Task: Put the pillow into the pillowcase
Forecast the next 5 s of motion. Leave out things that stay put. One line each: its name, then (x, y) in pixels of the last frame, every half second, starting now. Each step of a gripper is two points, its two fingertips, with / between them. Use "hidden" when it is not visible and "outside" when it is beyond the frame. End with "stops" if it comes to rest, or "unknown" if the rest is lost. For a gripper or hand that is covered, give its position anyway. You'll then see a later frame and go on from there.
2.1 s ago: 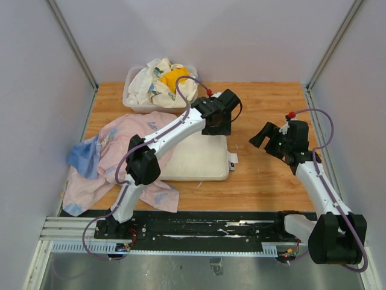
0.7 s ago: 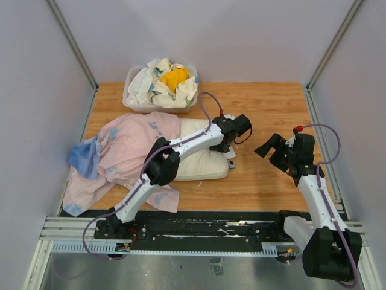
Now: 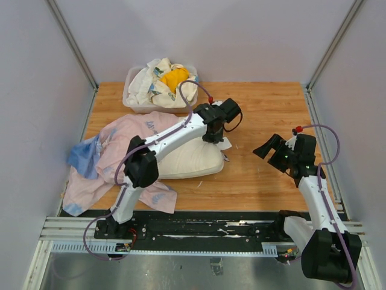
cream pillow: (183, 148) (173, 138) (167, 130) (166, 128) (166, 127) (165, 127) (169, 121) (175, 118) (180, 114) (186, 111) (187, 110)
pink and blue pillowcase: (121, 161) (119, 163) (119, 164) (119, 164) (119, 164) (119, 164) (141, 156) (159, 155) (178, 154) (196, 152) (198, 150)
robot's left gripper: (211, 141)/(211, 141) (201, 123)/(201, 123) (190, 114)/(190, 114) (189, 110)/(189, 110) (188, 110)/(188, 110) (187, 110)/(187, 110) (183, 99)/(183, 99) (178, 82)/(178, 82) (174, 70)/(174, 70) (179, 78)/(179, 78) (179, 81)/(180, 81)
robot's right gripper: (255, 151)/(268, 161) (236, 154)/(249, 160) (199, 157)/(211, 157) (173, 156)/(182, 161) (161, 160)/(169, 164) (168, 165)/(168, 165) (180, 130)/(180, 130) (188, 117)/(188, 117) (195, 102)/(195, 102) (202, 94)/(202, 94) (199, 96)/(199, 96)

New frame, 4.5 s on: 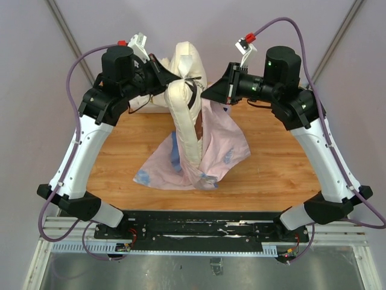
cream pillow: (186, 111) (187, 110) (188, 109) (189, 108) (198, 109) (208, 110) (226, 113) (225, 113) (206, 109) (189, 111) (203, 122)
pink and blue pillowcase: (197, 152) (198, 150) (198, 147) (198, 145) (203, 147) (207, 149) (213, 150) (213, 151) (196, 143) (175, 131) (183, 139)
robot's left gripper: (179, 79)/(179, 79) (179, 81)/(180, 81) (183, 86)/(183, 85) (183, 84)/(183, 84) (185, 85)/(185, 85) (197, 88)/(198, 88) (224, 95)/(224, 95) (226, 95)/(227, 95) (206, 80)/(207, 80) (208, 89)/(209, 89) (219, 104)/(227, 105)
robot's right gripper: (202, 94)/(202, 94) (198, 95)/(199, 95) (198, 83)/(198, 83) (197, 89)/(197, 89) (198, 86)/(199, 86) (222, 107)/(222, 107) (244, 108)/(244, 108) (239, 107)/(239, 107) (204, 96)/(205, 96) (208, 107)/(208, 107) (225, 125)/(225, 125)

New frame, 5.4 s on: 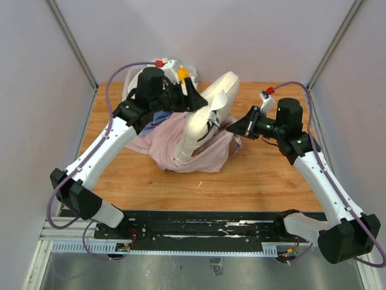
cream pillow: (198, 123) (201, 125) (204, 127) (204, 127) (204, 128) (204, 128) (204, 122) (205, 112) (206, 111) (209, 107) (215, 102)
pink and blue pillowcase: (183, 139) (181, 139) (180, 139) (180, 139) (180, 139) (180, 139) (178, 135) (174, 128) (174, 126) (188, 129) (210, 138)
robot's left gripper: (194, 102)/(206, 102) (190, 101)/(203, 102) (185, 100)/(199, 101) (168, 128)/(185, 128) (168, 130)/(185, 130) (176, 130)/(176, 130) (182, 111)/(182, 111) (191, 91)/(191, 91) (194, 88)/(194, 88) (192, 88)/(192, 88) (191, 78)/(191, 78)
robot's right gripper: (227, 128)/(227, 128) (228, 129)/(228, 129) (228, 129)/(229, 129) (228, 130)/(229, 130) (229, 131)/(229, 131) (229, 131)/(229, 131) (229, 128)/(229, 128) (232, 103)/(233, 104) (230, 108)/(230, 108) (233, 76)/(233, 76) (229, 88)/(230, 88)

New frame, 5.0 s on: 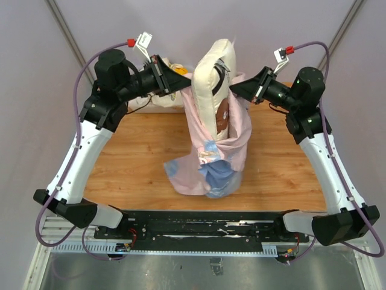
cream pillow: (216, 103) (201, 92) (221, 103) (212, 100) (206, 102) (195, 109) (207, 107) (184, 115) (202, 110) (187, 111) (208, 108)
pink and blue pillowcase: (213, 139) (172, 130) (231, 128) (212, 124) (206, 124) (184, 130) (202, 124) (185, 126) (196, 122) (195, 115) (208, 108)
robot's left gripper: (192, 81)/(192, 81) (188, 78)/(188, 78) (196, 79)/(196, 79) (192, 82)/(192, 82) (197, 89)/(197, 89) (192, 83)/(192, 83) (186, 55)/(186, 55) (194, 81)/(194, 81) (182, 53)/(182, 53) (186, 78)/(186, 78) (174, 47)/(174, 47)
robot's right gripper: (230, 87)/(230, 87) (231, 59)/(231, 59) (230, 80)/(230, 80) (231, 61)/(231, 61) (232, 84)/(232, 84) (238, 57)/(238, 57) (230, 81)/(230, 81) (240, 62)/(240, 61) (235, 70)/(235, 70) (248, 49)/(248, 49) (241, 56)/(241, 56)

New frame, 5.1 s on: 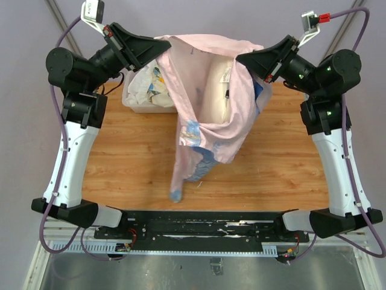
cream pillow: (212, 108) (174, 111) (192, 136) (195, 142) (198, 147) (200, 151) stops
pink and blue pillowcase: (211, 106) (161, 124) (177, 148) (181, 152) (184, 156) (187, 158) (187, 158) (188, 158) stops
robot's left gripper: (169, 42)/(169, 42) (164, 45)/(164, 45) (196, 99)/(196, 99) (230, 136)/(232, 134) (217, 114)/(225, 112) (183, 125)/(191, 122) (175, 134)/(184, 131) (171, 143)/(180, 140) (158, 162)/(168, 156) (155, 180)/(164, 173) (148, 199)/(160, 190)
robot's right gripper: (239, 55)/(239, 55) (227, 68)/(227, 68) (229, 109)/(229, 109) (249, 131)/(250, 131) (252, 134)/(260, 138) (233, 149)/(241, 153) (227, 159)/(228, 160) (247, 142)/(248, 142) (255, 137)/(261, 140) (252, 138)/(262, 143) (217, 157)/(228, 157)

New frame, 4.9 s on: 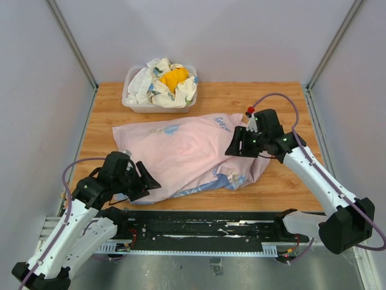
cream pillow: (201, 150) (201, 150) (201, 150) (202, 150) (202, 149) (202, 149) (203, 149) (203, 149) (203, 149) (202, 143) (201, 137)
pink and blue pillowcase: (191, 157) (191, 157) (191, 157) (191, 155) (192, 153) (193, 153) (194, 153) (194, 153) (194, 153) (193, 145) (193, 138)
robot's left gripper: (150, 193)/(160, 185) (146, 210)/(158, 200) (143, 206)/(154, 195) (142, 196)/(150, 188) (146, 181)/(149, 179) (147, 178)/(147, 178) (150, 173)/(150, 173) (150, 173)/(150, 173) (150, 173)/(150, 173) (147, 165)/(147, 165) (132, 126)/(132, 126)
robot's right gripper: (226, 153)/(237, 154) (207, 160)/(217, 159) (207, 160)/(217, 159) (207, 161)/(217, 159) (207, 161)/(217, 160) (210, 166)/(220, 165) (224, 180)/(237, 178) (229, 190)/(244, 188) (235, 183)/(240, 182) (247, 170)/(248, 170) (265, 136)/(266, 136)

